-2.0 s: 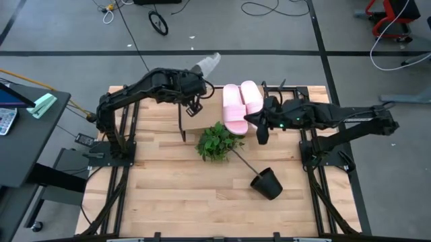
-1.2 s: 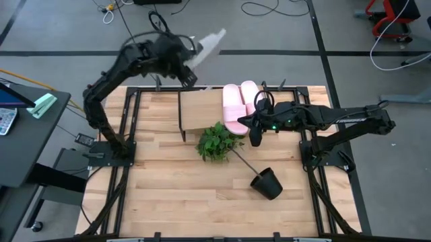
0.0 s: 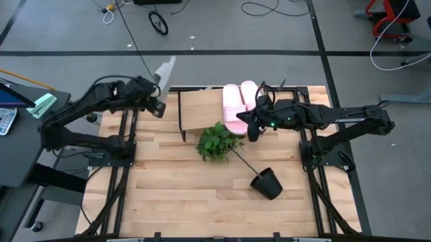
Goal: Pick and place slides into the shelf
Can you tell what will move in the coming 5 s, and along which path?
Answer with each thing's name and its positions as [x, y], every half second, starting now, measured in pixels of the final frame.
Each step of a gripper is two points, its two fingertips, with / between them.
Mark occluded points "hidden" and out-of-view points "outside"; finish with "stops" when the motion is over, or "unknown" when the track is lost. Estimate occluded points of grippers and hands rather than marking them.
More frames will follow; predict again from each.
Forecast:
grey slide sandal: [164, 79] [175, 81] [184, 92] [185, 95] [189, 96] [191, 97] [190, 97] [188, 98] [185, 98] [187, 99] [195, 103]
robot's left gripper: [157, 101]/[159, 102] [165, 103]/[167, 105] [174, 114]/[176, 116] [179, 117]/[182, 118] [185, 122]/[187, 123] [188, 122]/[190, 123] [190, 122]/[192, 123] [185, 124]/[188, 124] [183, 123]/[186, 123] [189, 125]/[191, 126] [196, 125]/[204, 128]
robot's right gripper: [236, 116]/[237, 115] [236, 114]/[236, 114] [236, 117]/[236, 116] [236, 119]/[236, 118] [236, 121]/[236, 121] [236, 121]/[236, 121] [236, 123]/[236, 123] [237, 126]/[237, 126] stops

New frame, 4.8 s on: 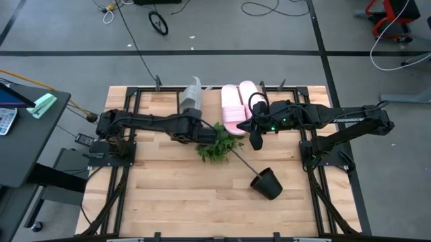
grey slide sandal: [191, 101] [201, 107] [202, 108] [202, 108] [202, 108] [202, 108] [201, 107] [196, 105] [193, 104] [191, 103] [190, 102]
robot's left gripper: [193, 126]/[196, 127] [199, 122]/[211, 127] [203, 113]/[211, 123] [204, 107]/[207, 118] [203, 95]/[204, 107] [204, 95]/[204, 106] [203, 96]/[204, 100] [198, 98]/[198, 98] [194, 95]/[194, 96] [193, 92]/[193, 93] [192, 89]/[192, 91]

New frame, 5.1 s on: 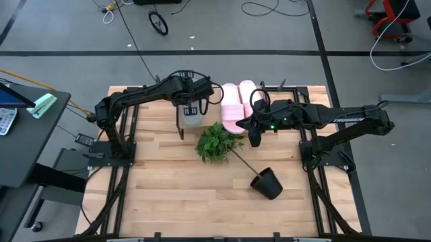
robot's left gripper: [192, 89]/[192, 91] [191, 92]/[192, 95] [192, 91]/[193, 99] [196, 83]/[198, 94] [195, 85]/[200, 92] [171, 98]/[176, 103] [165, 111]/[169, 117] [169, 112]/[172, 118] [169, 112]/[173, 118] [169, 114]/[174, 122] [173, 113]/[178, 121]

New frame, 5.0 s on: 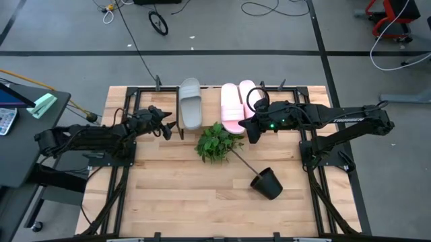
grey slide sandal: hidden hidden hidden hidden hidden [184, 114] [181, 115] [178, 116] [173, 116] [167, 116] [168, 111]
robot's left gripper: [173, 113]/[178, 121] [180, 115]/[185, 124] [182, 117]/[186, 124] [182, 117]/[183, 119] [180, 118]/[181, 120] [175, 122]/[176, 123] [173, 128]/[173, 130] [167, 127]/[168, 128] [163, 130]/[164, 131] [158, 133]/[159, 134] [150, 125]/[152, 126]

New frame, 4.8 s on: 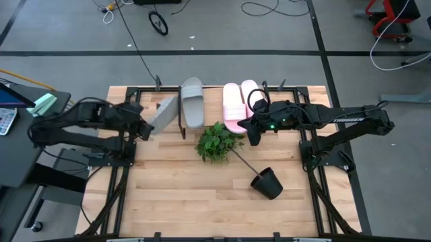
grey slide sandal: [164, 116] [174, 105] [184, 95] [206, 84] [211, 86] [213, 88] [213, 91] [213, 90] [211, 88] [213, 92] [215, 95]
robot's left gripper: [153, 127]/[154, 128] [148, 123]/[150, 125] [170, 112]/[172, 114] [199, 104]/[201, 106] [206, 104]/[208, 105] [205, 106]/[207, 108] [206, 110]/[208, 111] [206, 109]/[208, 111] [205, 106]/[207, 108] [206, 112]/[208, 114] [209, 117]/[211, 119]
robot's right gripper: [237, 124]/[238, 124] [235, 123]/[235, 122] [234, 125]/[234, 125] [234, 129]/[234, 129] [234, 132]/[234, 131] [237, 132]/[237, 132] [237, 133]/[237, 132] [239, 133]/[239, 133] [240, 134]/[240, 134] [243, 135]/[243, 135] [248, 125]/[248, 124]

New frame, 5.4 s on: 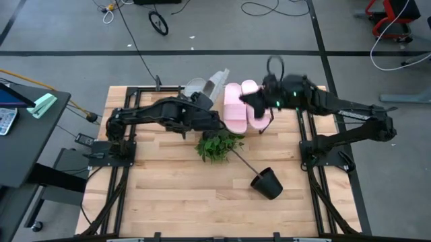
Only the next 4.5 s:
grey slide sandal: [212, 89] [214, 86] [216, 84] [216, 81] [218, 80] [218, 88] [214, 92] [211, 93] [210, 96] [209, 98]
robot's left gripper: [204, 111]/[206, 112] [203, 104]/[205, 106] [203, 104]/[205, 106] [203, 105]/[205, 107] [202, 106]/[208, 114] [187, 107]/[195, 120] [178, 104]/[185, 116] stops
robot's right gripper: [240, 100]/[240, 98] [233, 72]/[233, 76] [232, 63]/[234, 70] [226, 67]/[227, 69] [232, 60]/[233, 60] [228, 67]/[229, 67] [221, 66]/[221, 66] [217, 71]/[218, 71] [219, 79]/[219, 79] [219, 82]/[220, 82]

